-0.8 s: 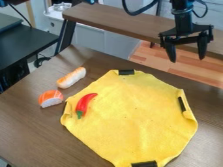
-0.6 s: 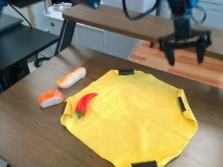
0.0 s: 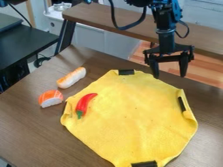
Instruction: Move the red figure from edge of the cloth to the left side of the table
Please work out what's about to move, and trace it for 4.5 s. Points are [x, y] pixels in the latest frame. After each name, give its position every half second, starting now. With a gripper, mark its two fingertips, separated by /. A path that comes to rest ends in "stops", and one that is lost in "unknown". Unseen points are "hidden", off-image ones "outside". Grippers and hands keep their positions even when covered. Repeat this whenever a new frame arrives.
red toy chili pepper: [84, 104] [84, 104] [84, 104] [84, 104] [84, 104] [85, 104] [84, 101] [70, 91] [37, 94] [21, 108]
black robot gripper: [156, 78]/[183, 77] [120, 88]/[145, 90] [97, 91]/[121, 94] [80, 96]/[101, 100] [76, 103]/[97, 109] [76, 107]/[92, 113] [76, 105]/[90, 109] [63, 94]/[76, 96] [28, 97]/[41, 99] [11, 111]/[25, 114]

